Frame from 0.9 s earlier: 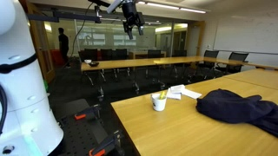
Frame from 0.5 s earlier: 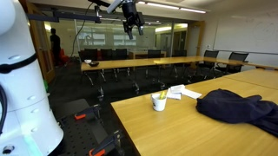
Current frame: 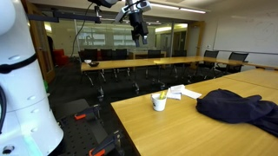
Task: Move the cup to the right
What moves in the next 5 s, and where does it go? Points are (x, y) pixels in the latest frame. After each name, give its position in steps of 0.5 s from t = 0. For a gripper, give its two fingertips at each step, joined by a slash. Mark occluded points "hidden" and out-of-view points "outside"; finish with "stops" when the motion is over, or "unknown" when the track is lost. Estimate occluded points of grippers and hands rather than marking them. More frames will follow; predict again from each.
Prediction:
white mug with black logo: (159, 102) (159, 102) (159, 102) (159, 102) (157, 101) (156, 101) (159, 104) (164, 109) (173, 121) (176, 128) (176, 127)
yellow marker: (161, 99) (161, 99) (161, 99) (160, 99) (160, 98) hidden hidden (166, 106) (174, 117) (176, 123) (174, 122)
gripper: (146, 44)/(138, 47) (153, 72)/(150, 70) (148, 91)/(151, 86) (149, 100)/(155, 94) (149, 102)/(153, 99) (152, 100)/(152, 99) (155, 98)/(156, 97) (160, 105)/(161, 104) (168, 118)/(169, 118) (167, 123)/(170, 122) (156, 119)/(168, 114)

